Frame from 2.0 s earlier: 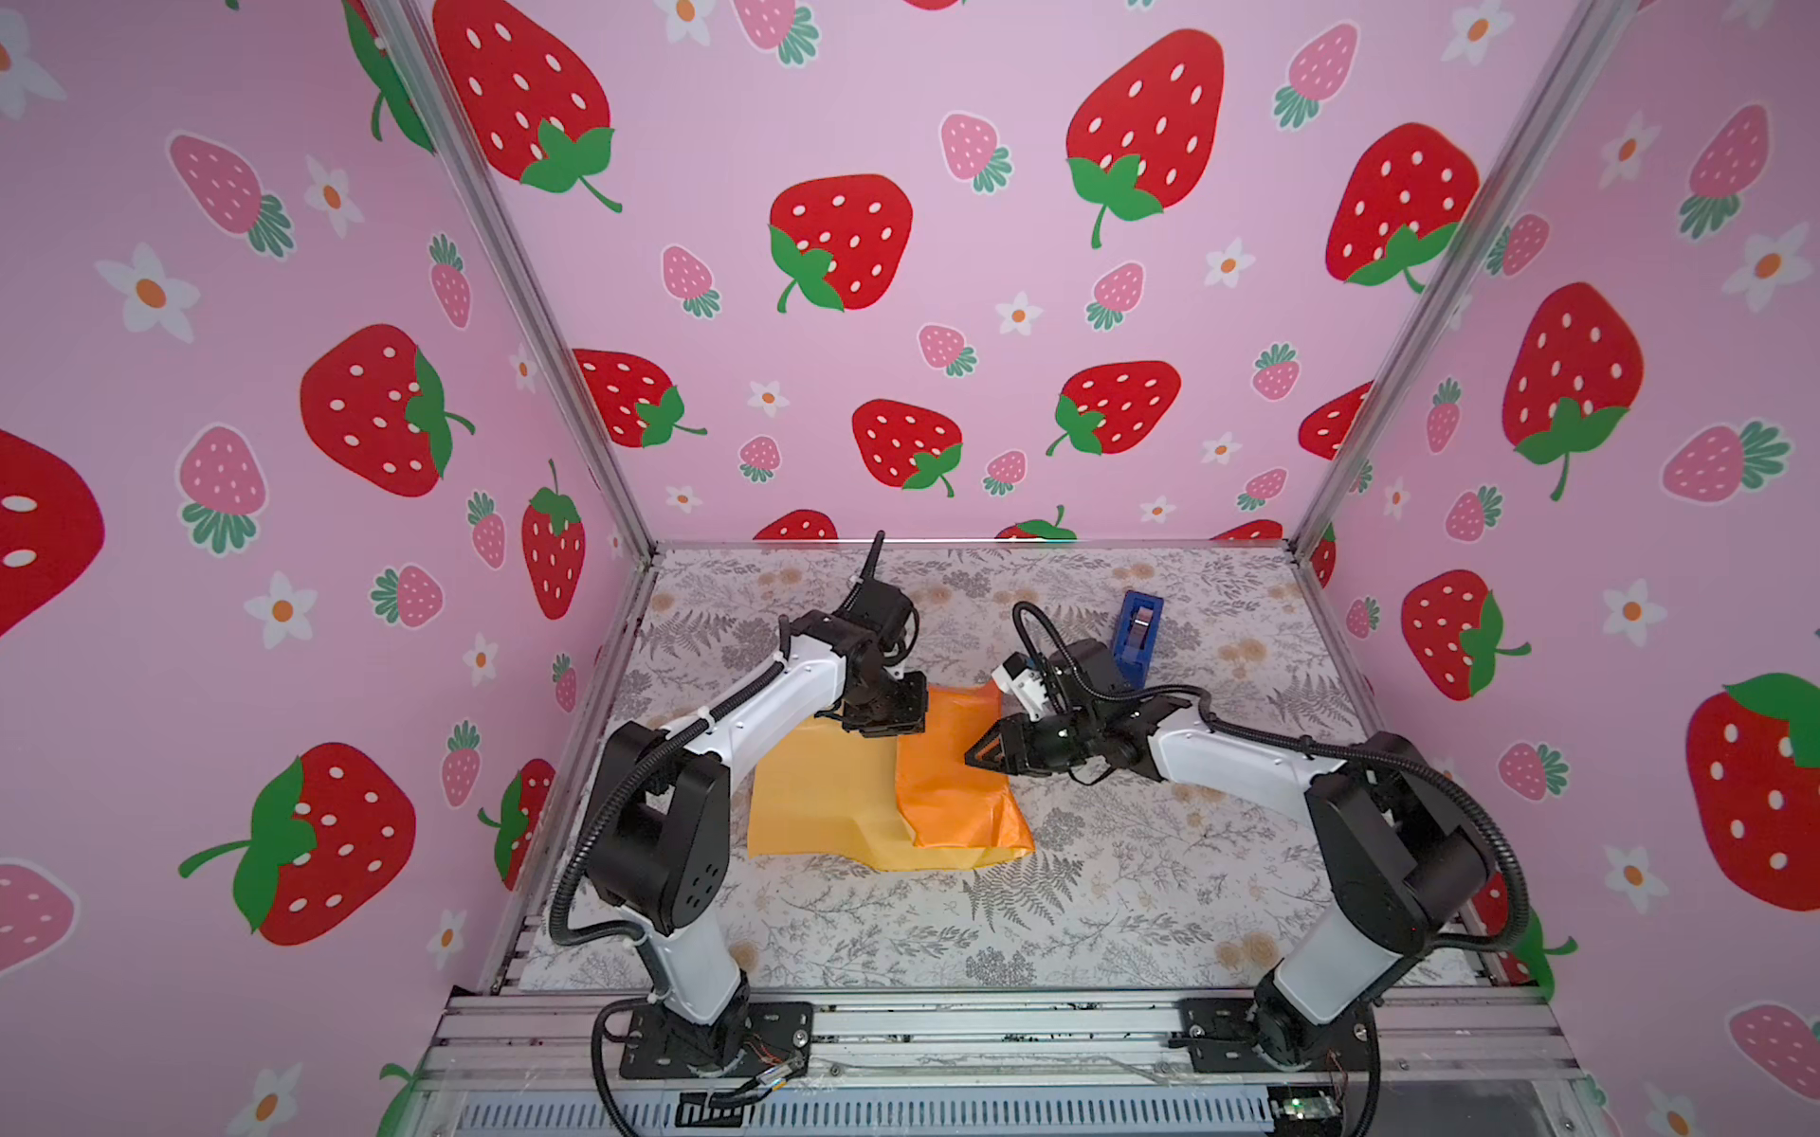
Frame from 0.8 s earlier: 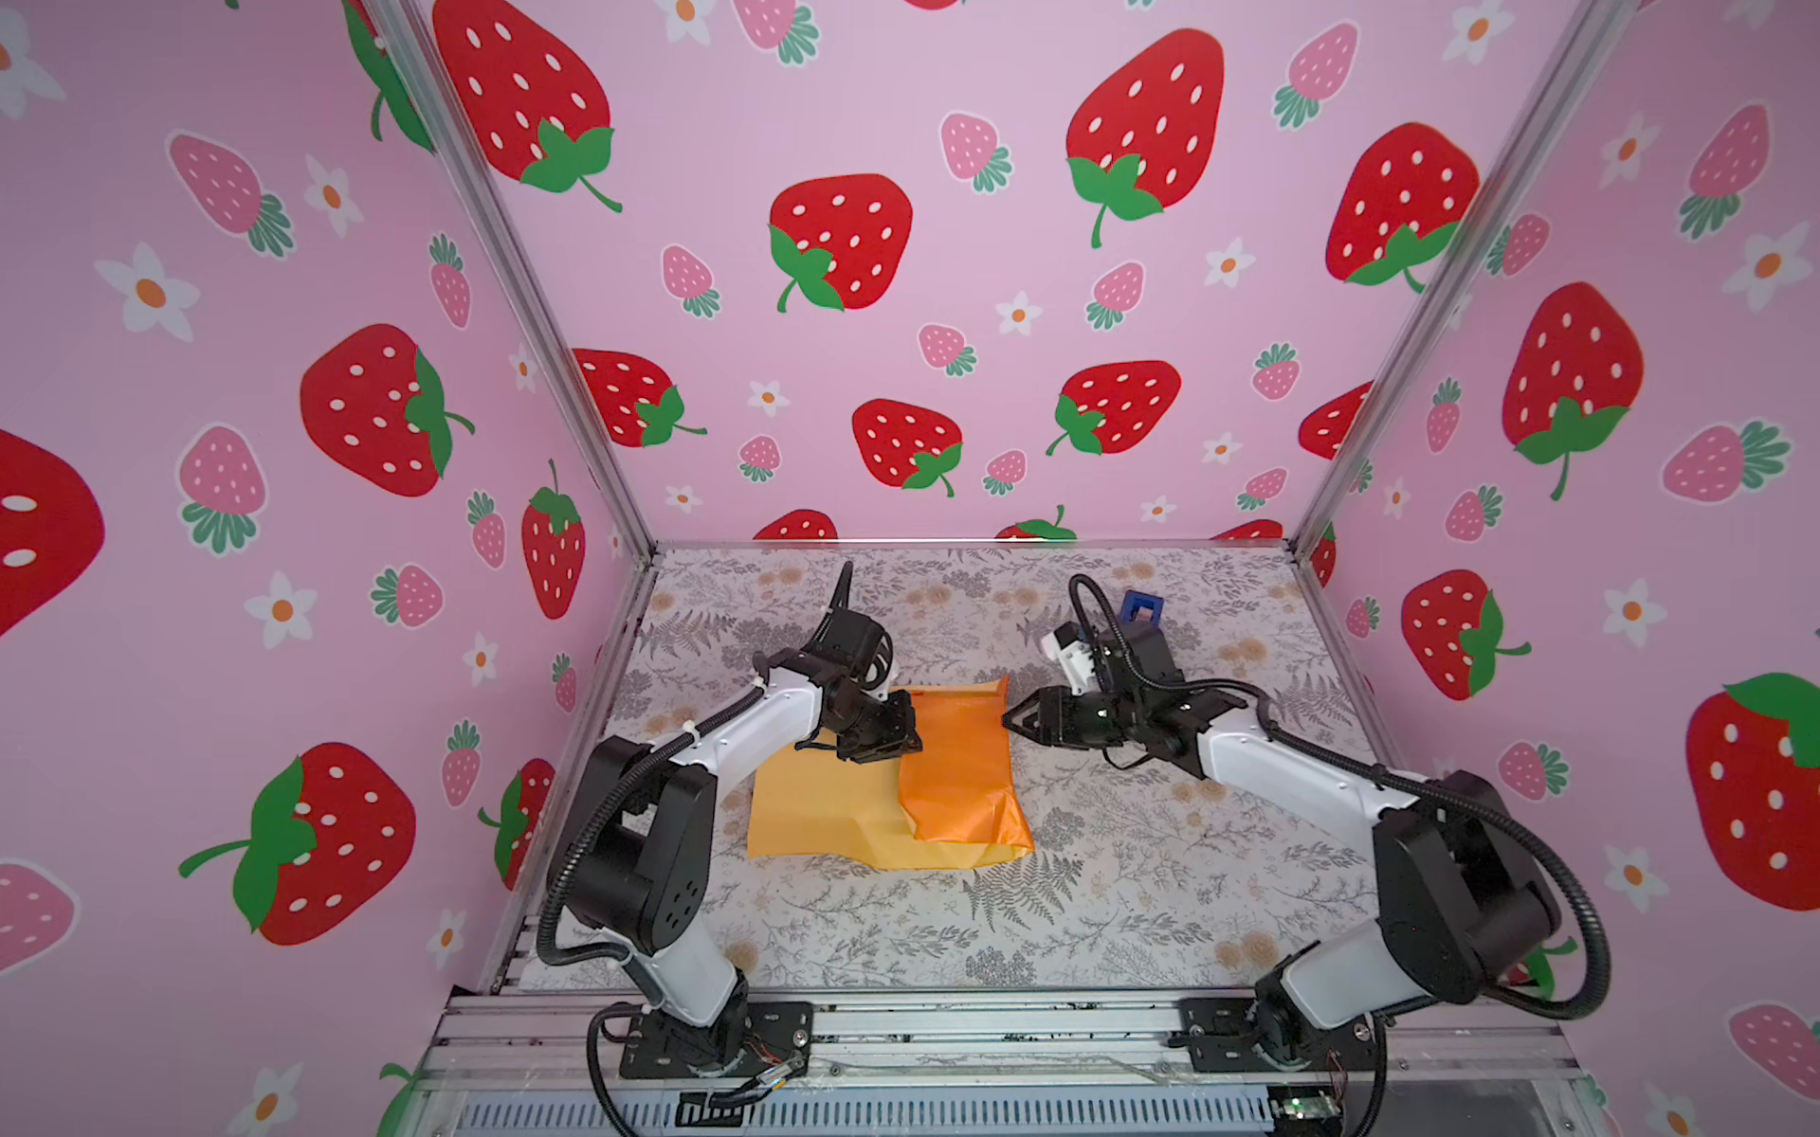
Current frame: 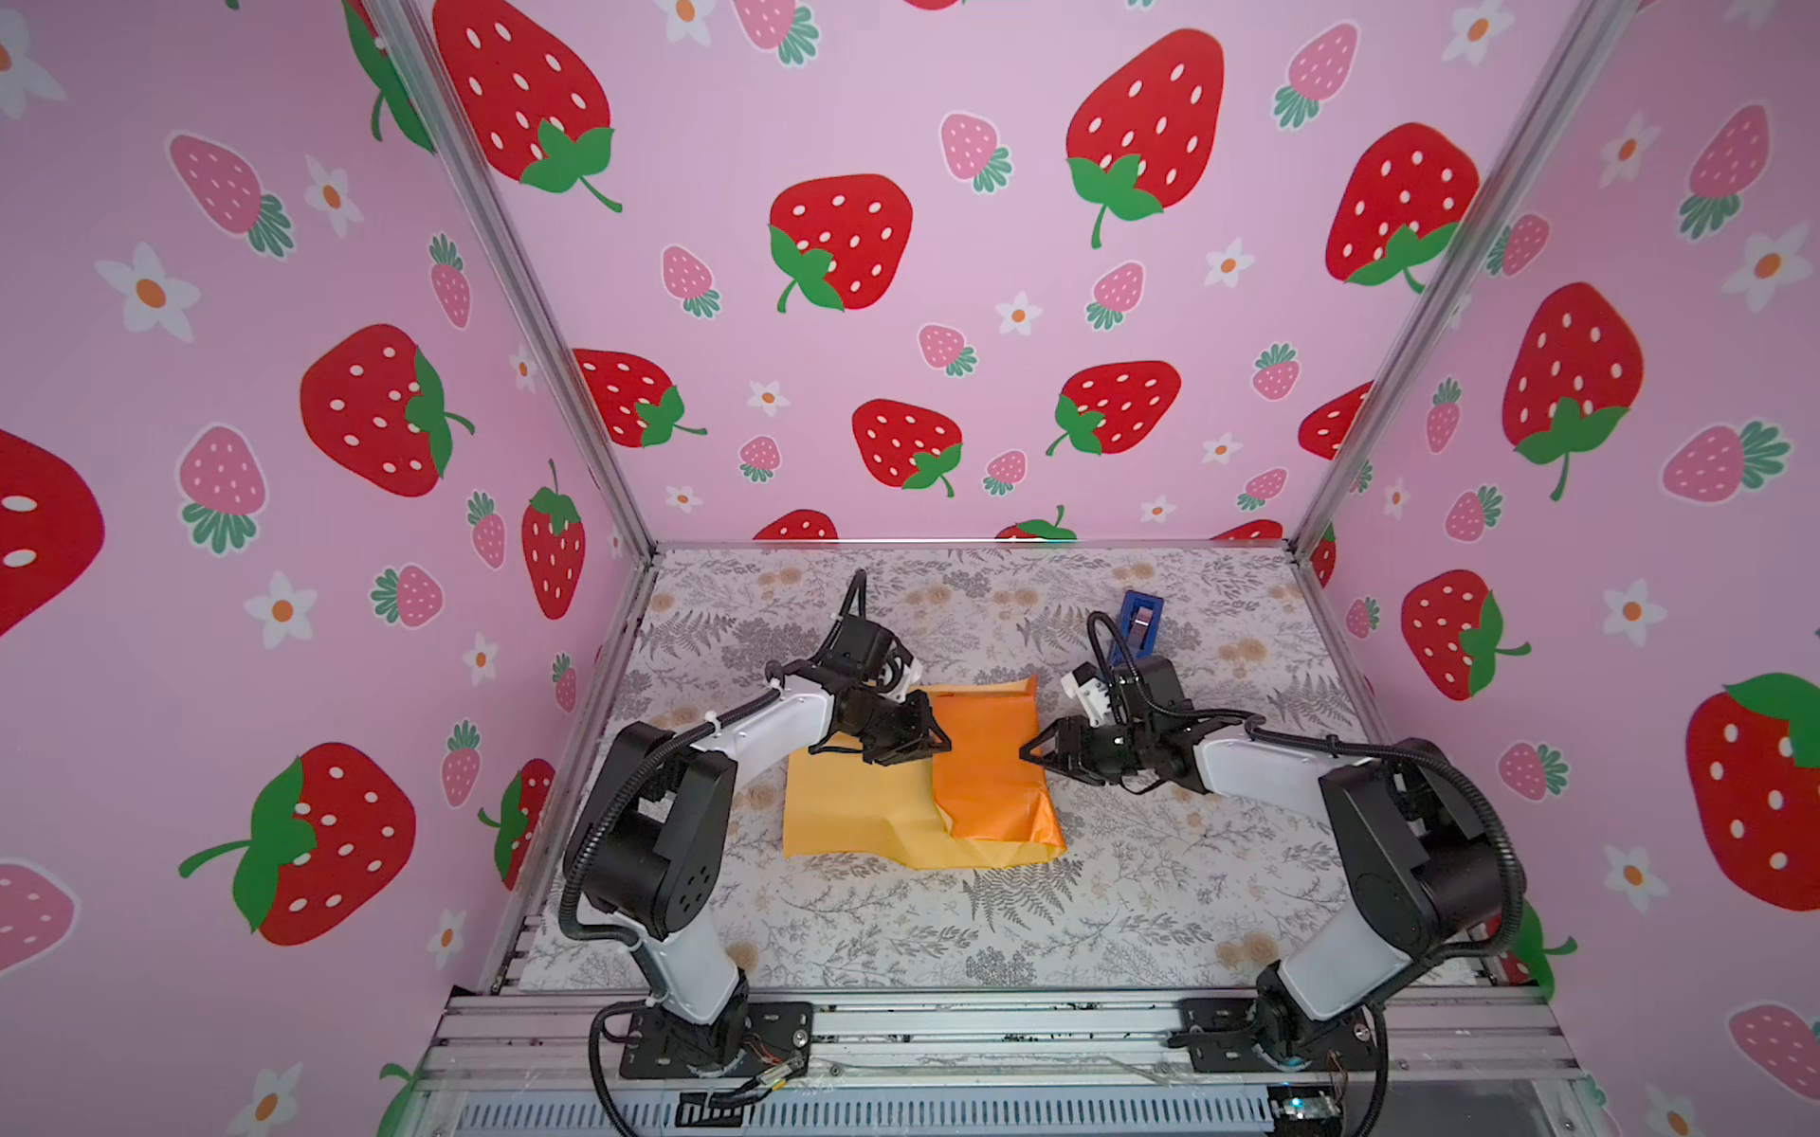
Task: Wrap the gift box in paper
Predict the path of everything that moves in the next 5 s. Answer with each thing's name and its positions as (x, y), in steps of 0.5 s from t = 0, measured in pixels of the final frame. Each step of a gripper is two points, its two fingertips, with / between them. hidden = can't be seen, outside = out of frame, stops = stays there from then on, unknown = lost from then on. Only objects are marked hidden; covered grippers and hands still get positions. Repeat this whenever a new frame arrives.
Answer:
orange wrapping paper: (927, 776) (927, 776) (927, 776) (927, 776) (927, 776) (927, 773) (937, 768) (954, 763) (966, 763) (974, 764) (983, 776)
robot's left gripper: (942, 749)/(950, 746) (942, 749)/(949, 746) (939, 749)/(948, 746) (833, 717)/(868, 702) (785, 776)/(816, 747) (810, 754)/(817, 748) (843, 731)/(844, 731) (908, 726)/(908, 726) (901, 721)/(901, 721) (917, 720)/(917, 720) (965, 740)/(965, 740)
robot's right gripper: (1021, 753)/(1040, 765) (1025, 720)/(1040, 726) (967, 761)/(974, 763) stops

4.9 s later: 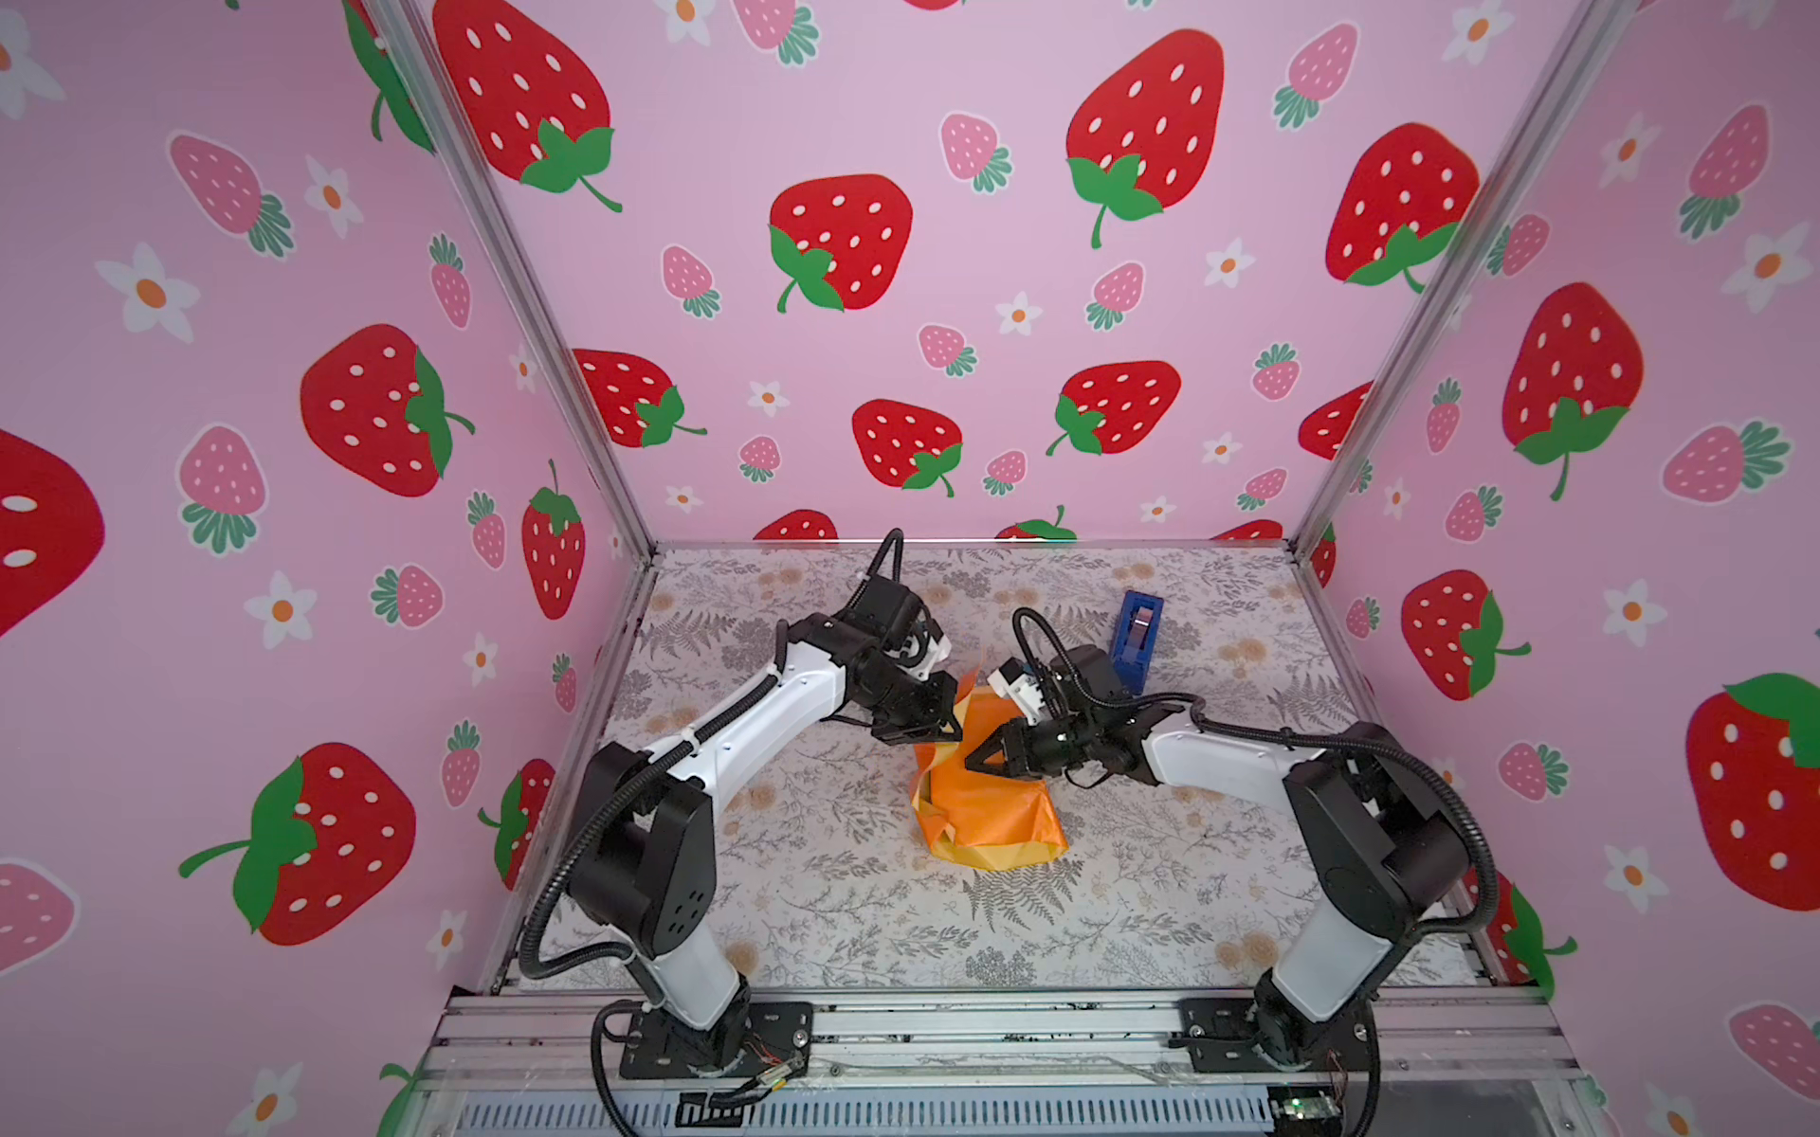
robot's left gripper: (960, 733)/(960, 733) (964, 755)/(967, 755) (962, 759)/(966, 758) (960, 759)/(964, 758) (964, 748)/(968, 747) (979, 741)/(988, 738) (985, 745)/(992, 742) (993, 752)/(1004, 746) (991, 752)/(1014, 738) (918, 726)/(950, 712) (863, 719)/(917, 699)
robot's right gripper: (967, 763)/(974, 765) (967, 764)/(974, 766) (971, 761)/(980, 764) (1033, 740)/(1052, 748) (1015, 772)/(1029, 778) (1009, 774)/(1022, 780) (1008, 770)/(1020, 776) (1007, 765)/(1026, 774) (1022, 725)/(1045, 742) (1018, 736)/(1038, 751) (1012, 749)/(1033, 763)

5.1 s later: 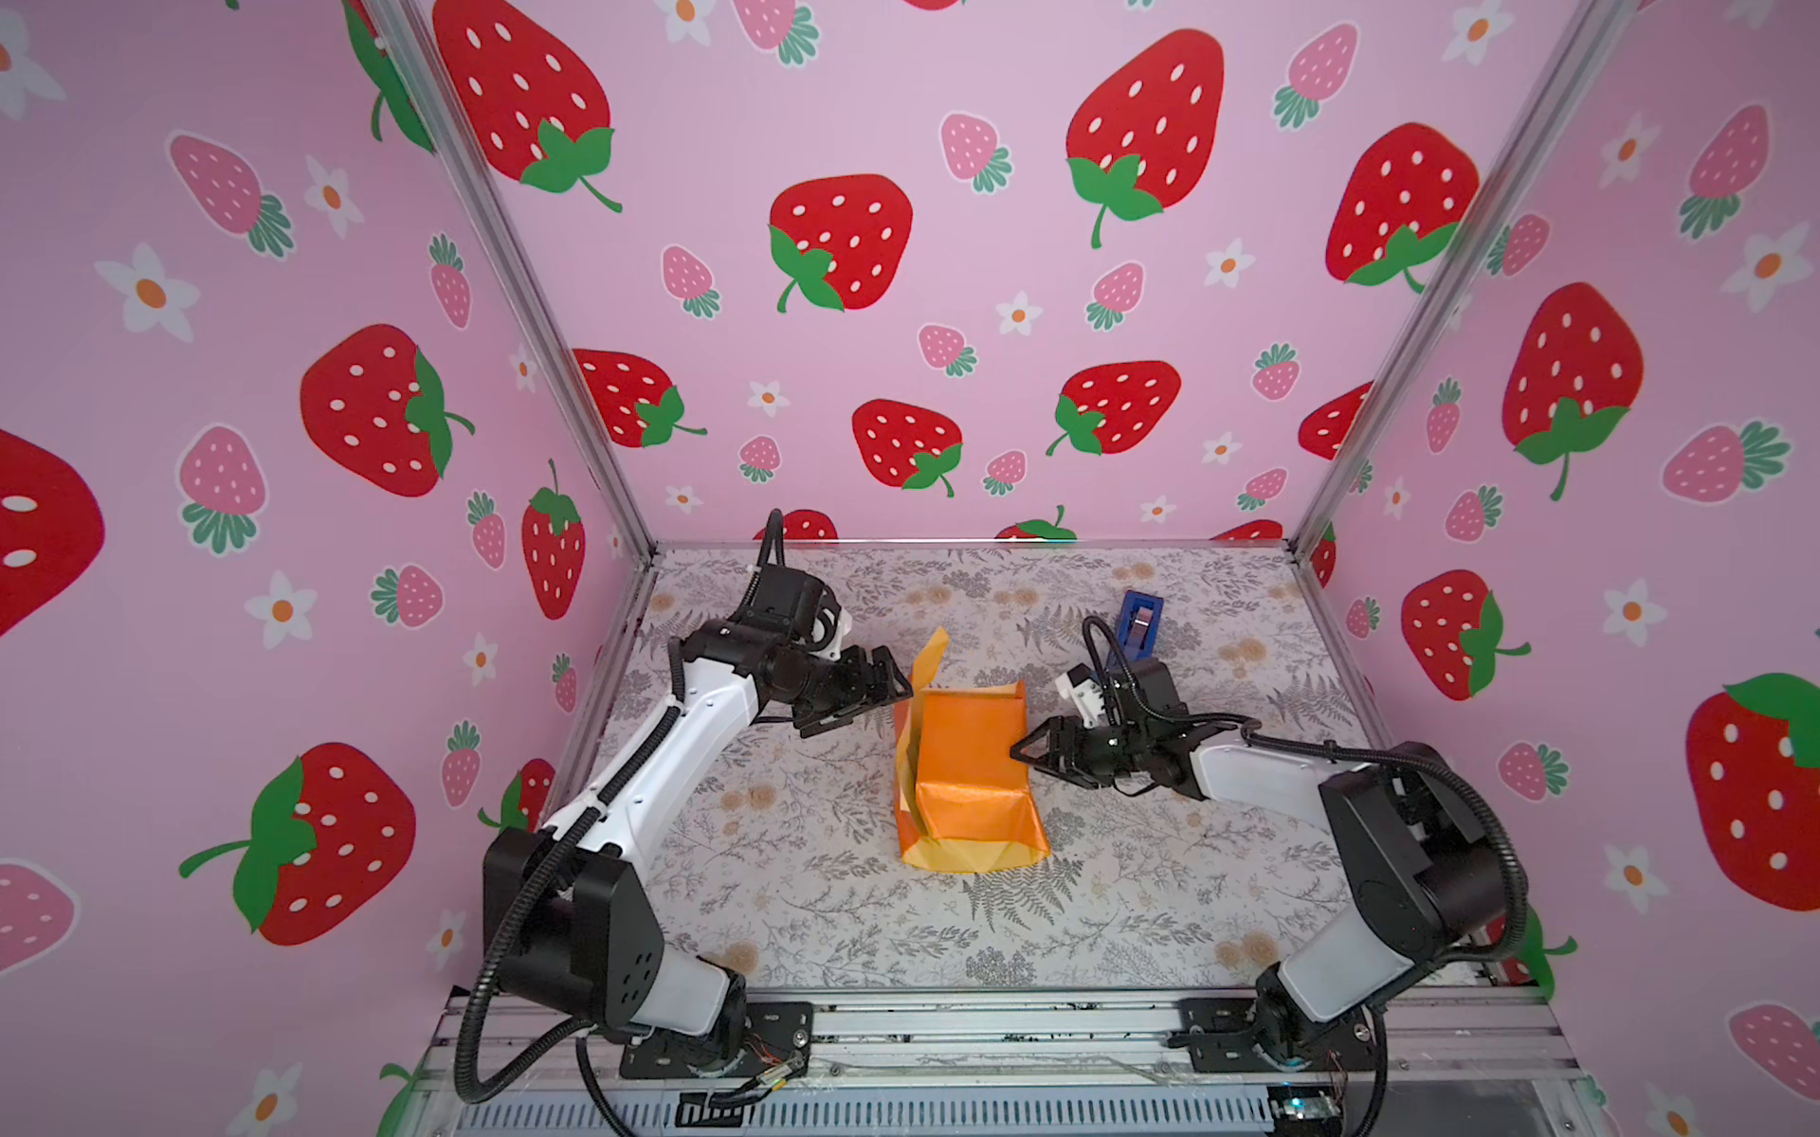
orange wrapping paper: (967, 770) (939, 767) (934, 765) (924, 765) (921, 765) (929, 764) (938, 763) (947, 763) (954, 767) stops
robot's left gripper: (856, 714)/(911, 692) (862, 713)/(901, 698) (845, 735)/(849, 733) (832, 745)/(832, 745) (830, 749)/(830, 749) (838, 745)/(838, 745) (847, 741)/(847, 741) (872, 726)/(872, 726) (922, 726)/(922, 726) stops
robot's right gripper: (1011, 752)/(1033, 766) (1007, 748)/(1029, 762) (1014, 752)/(1036, 765) (941, 702)/(945, 702) (856, 747)/(856, 747) (857, 765)/(857, 765) (887, 714)/(887, 714) (962, 769)/(963, 769) (953, 764)/(954, 764) (1022, 727)/(1038, 732) (1008, 763)/(1027, 772)

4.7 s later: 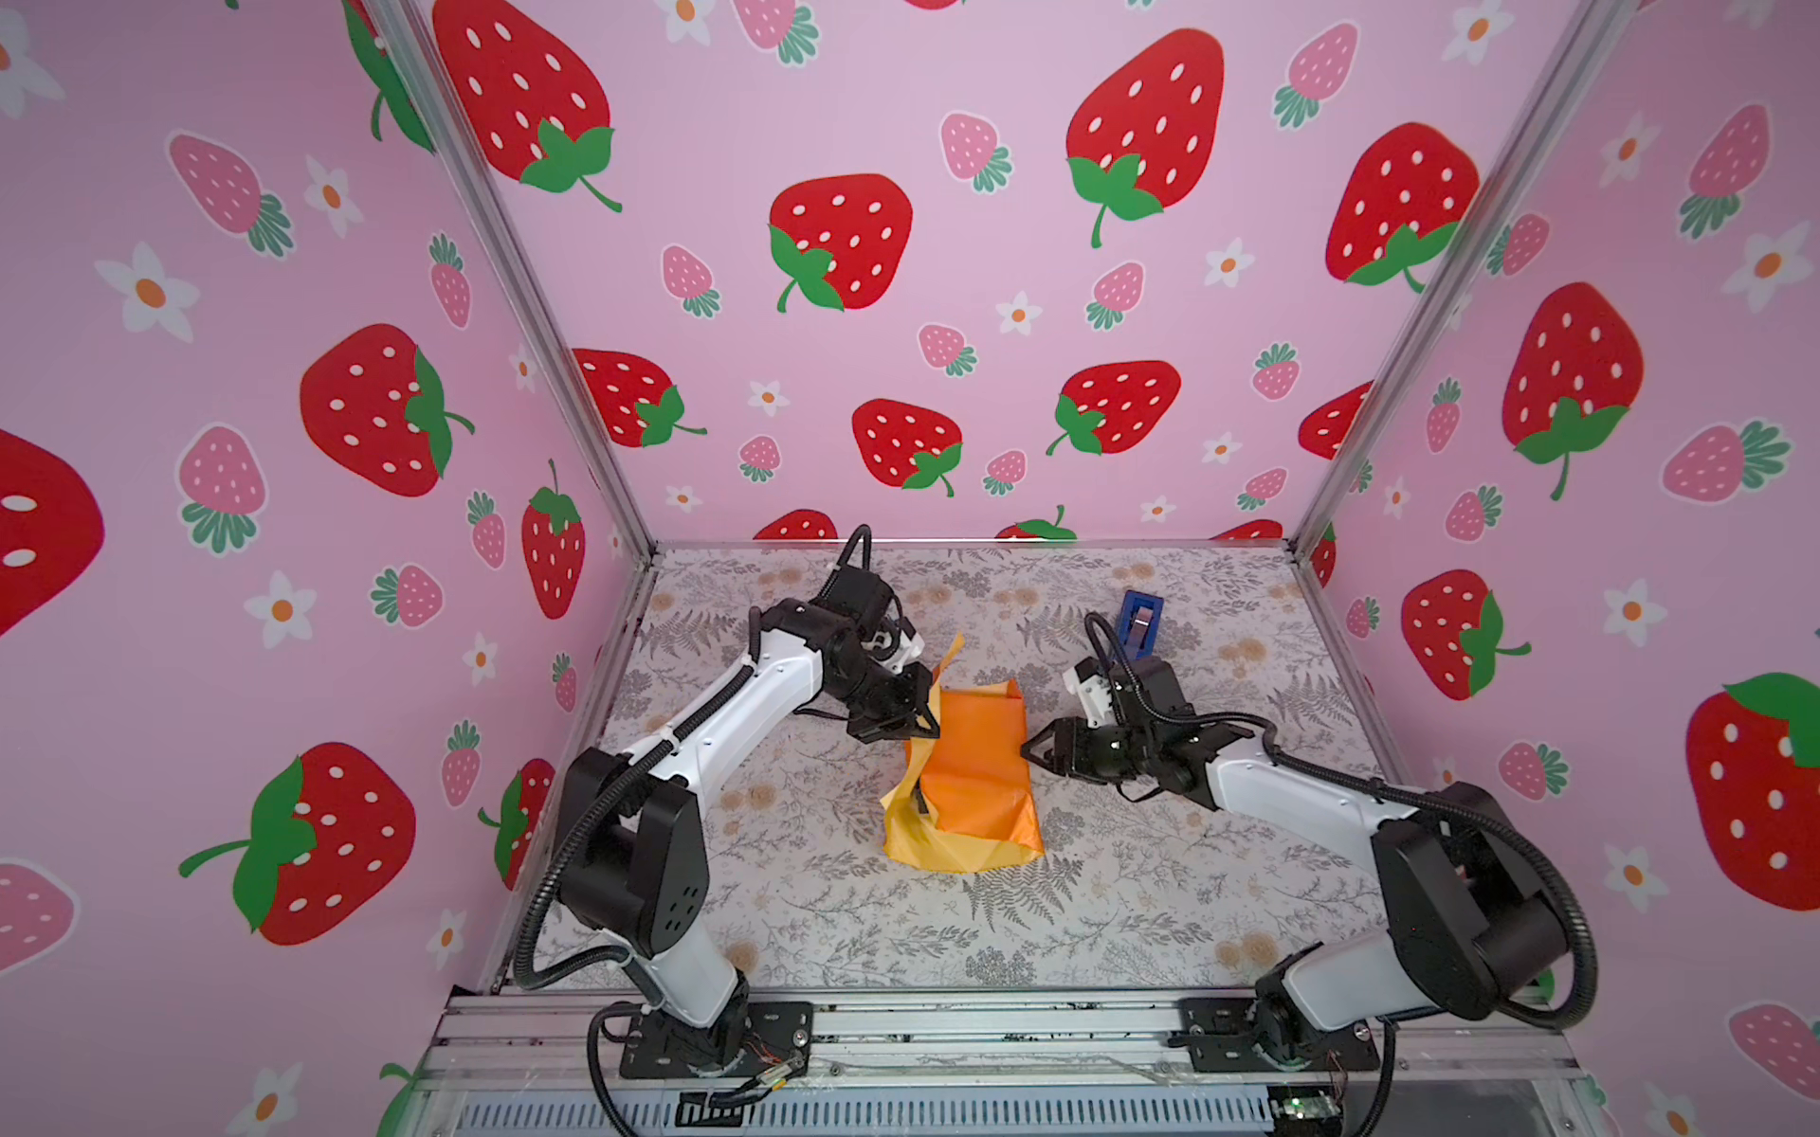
robot's left gripper: (939, 733)/(939, 733) (923, 723)/(923, 723) (915, 716)/(915, 716) (913, 729)/(913, 729) (895, 723)/(896, 723) (917, 717)/(917, 717) (934, 731)/(934, 731) (920, 724)/(920, 724) (919, 724)/(919, 724) (902, 714)/(902, 714) (928, 727)/(933, 726)
robot's right gripper: (1022, 749)/(1044, 758) (1005, 764)/(1024, 772) (996, 764)/(1016, 772) (990, 742)/(1016, 751) (985, 728)/(1007, 735) (984, 739)/(1003, 744) (980, 741)/(1004, 747) (965, 748)/(999, 749) stops

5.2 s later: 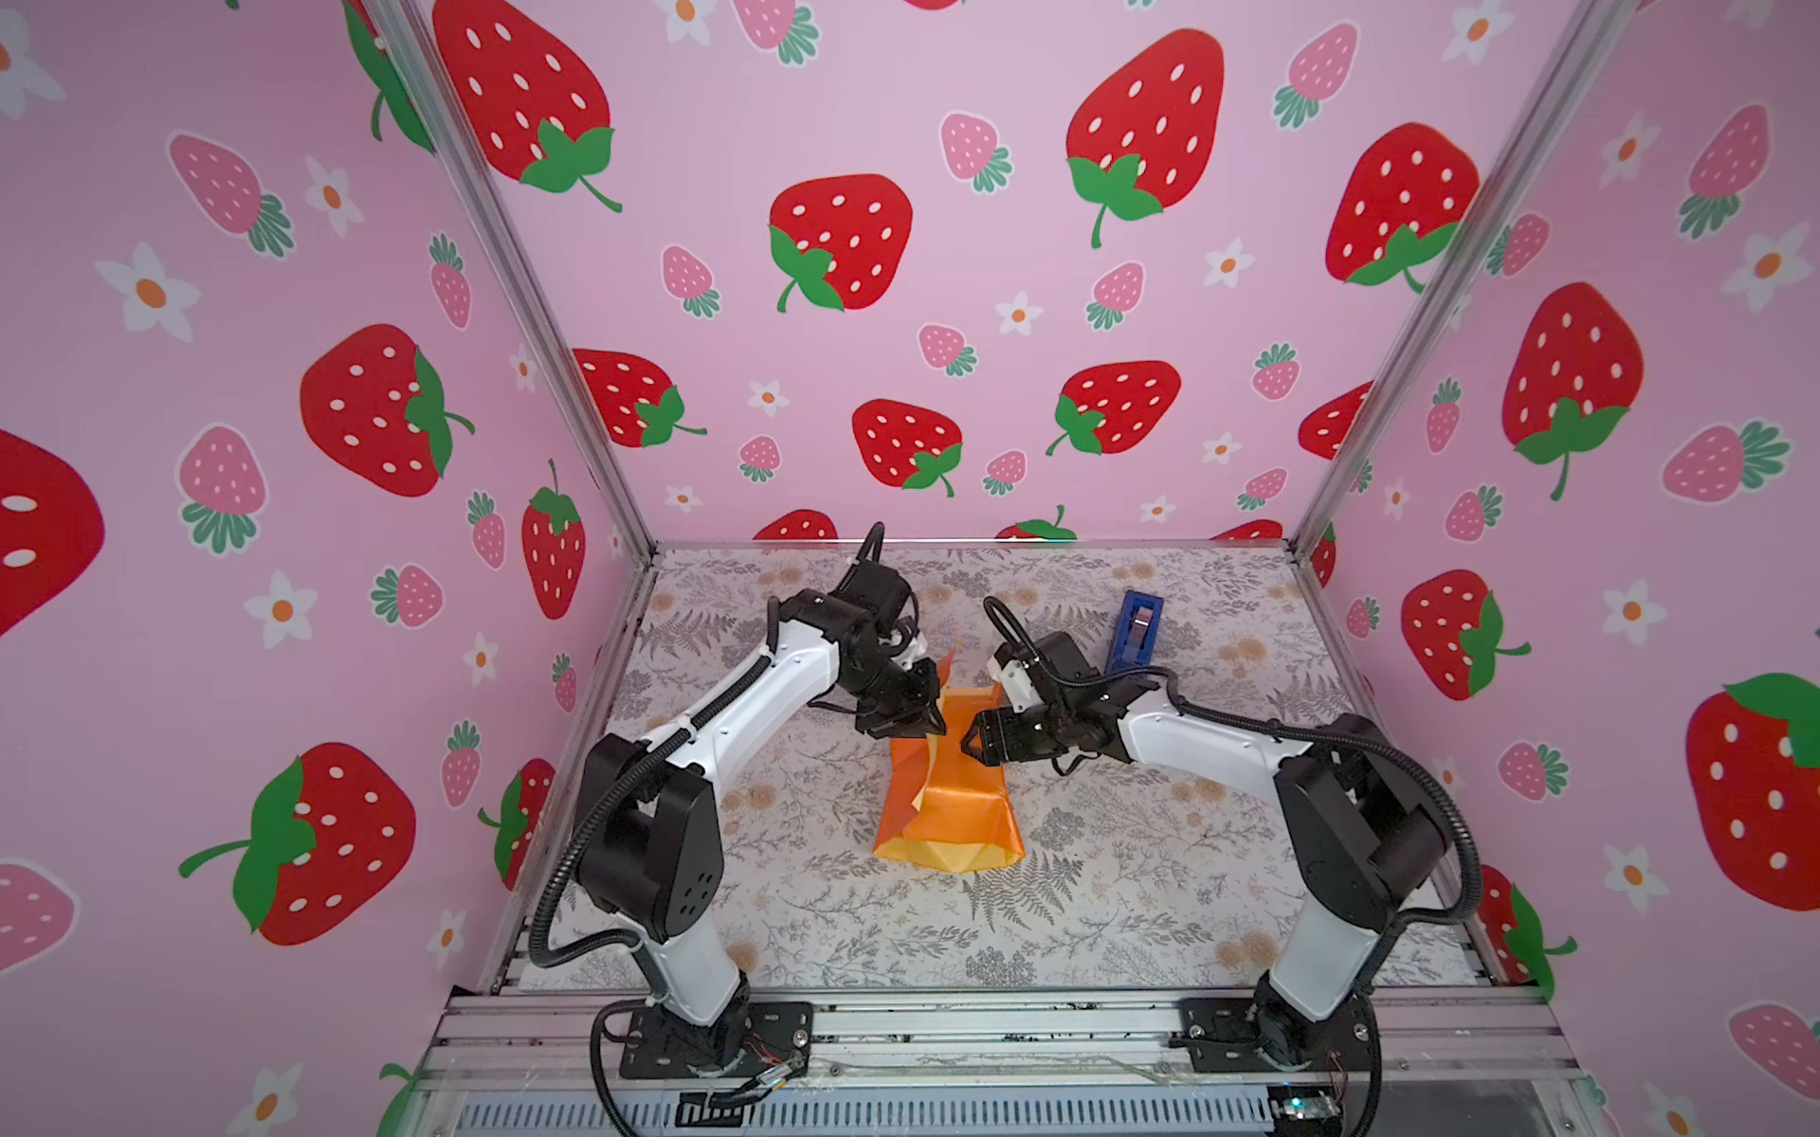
robot's left gripper: (938, 732)/(945, 729) (948, 755)/(955, 753) (961, 756)/(969, 752) (976, 757)/(994, 747) (982, 760)/(992, 754) (952, 739)/(970, 729) (892, 776)/(923, 762) stops
robot's right gripper: (962, 746)/(1002, 745) (1002, 735)/(1037, 745) (989, 739)/(1008, 767) (983, 730)/(997, 757) (989, 742)/(1001, 760) (993, 750)/(999, 756) (991, 749)/(998, 755) (994, 741)/(1017, 759) (973, 775)/(1000, 793) stops

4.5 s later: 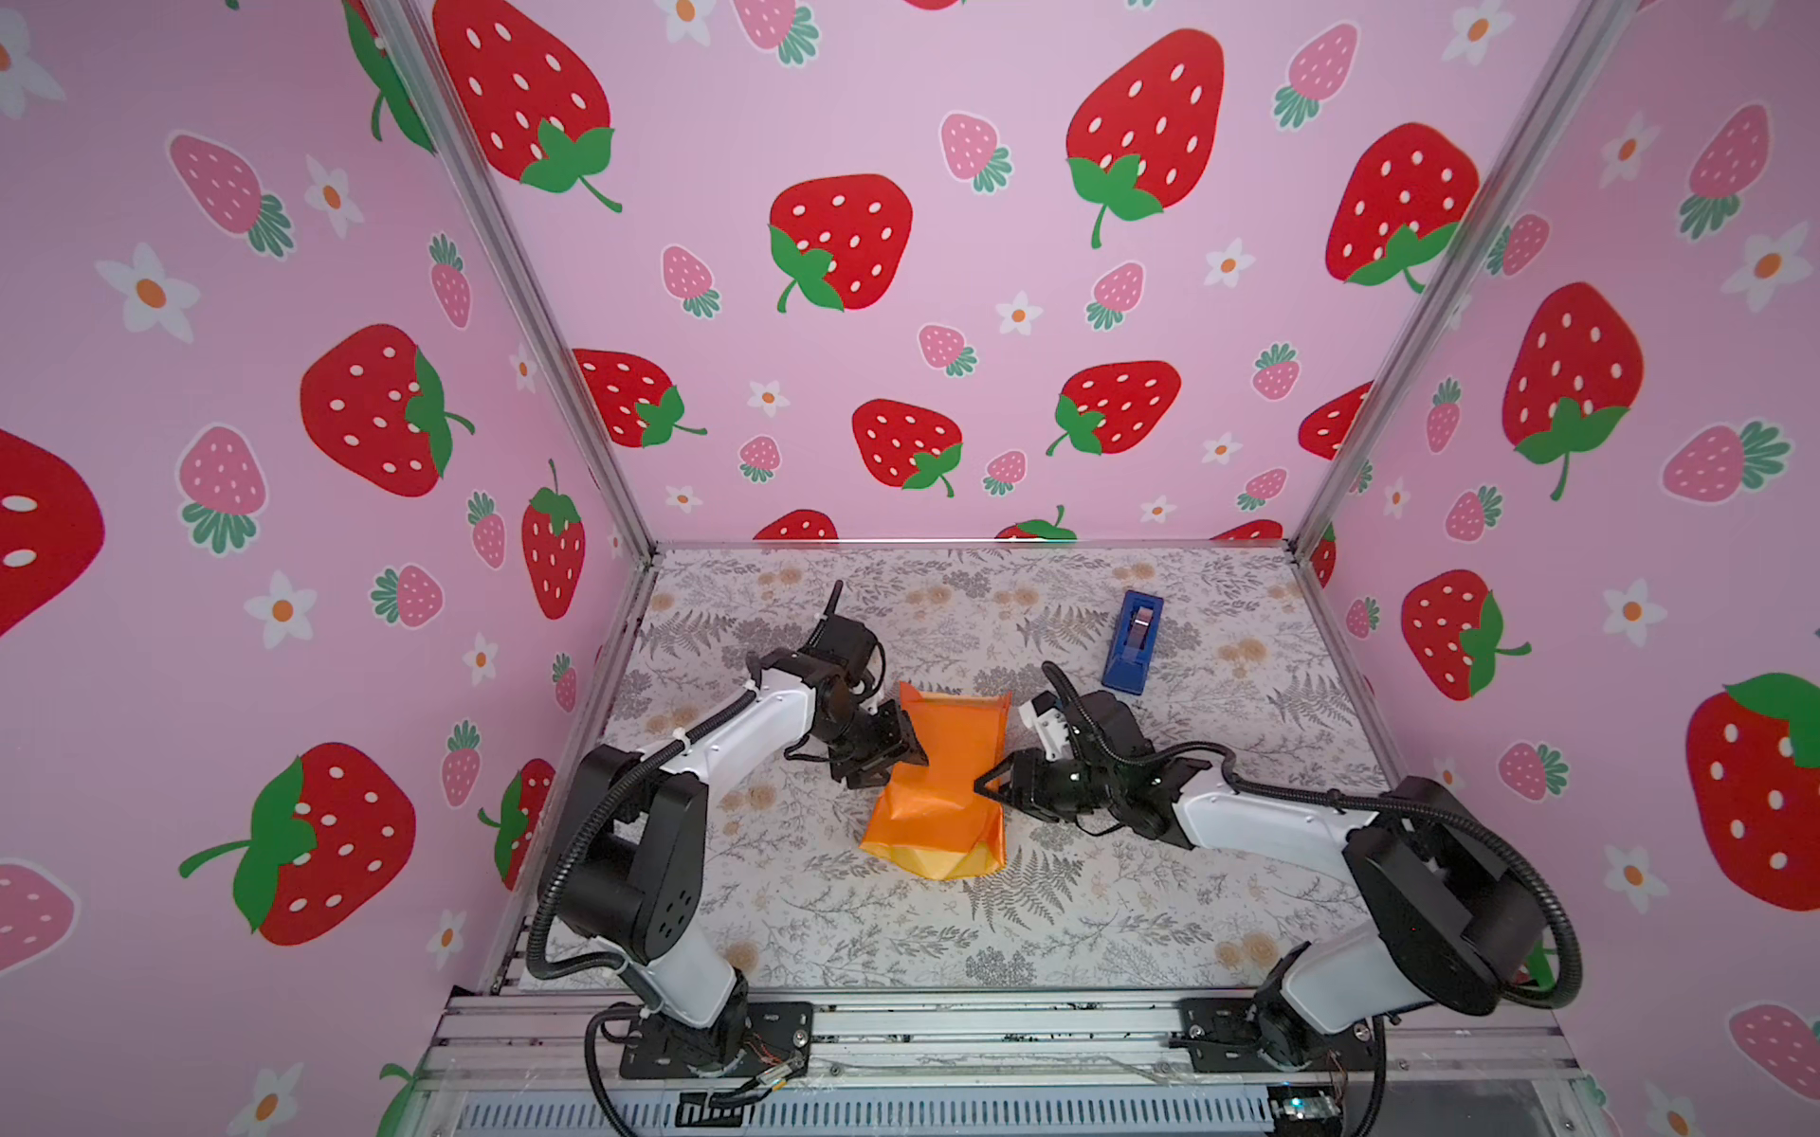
robot's right gripper: (973, 788)/(991, 798) (977, 785)/(995, 796) (987, 746)/(1004, 758) (988, 749)/(992, 752) (987, 749)/(1005, 761) (985, 761)/(1002, 772) (976, 769)/(991, 779) (982, 769)/(985, 771) (980, 767)/(983, 769) (970, 764)/(995, 779) (966, 778)/(984, 789)

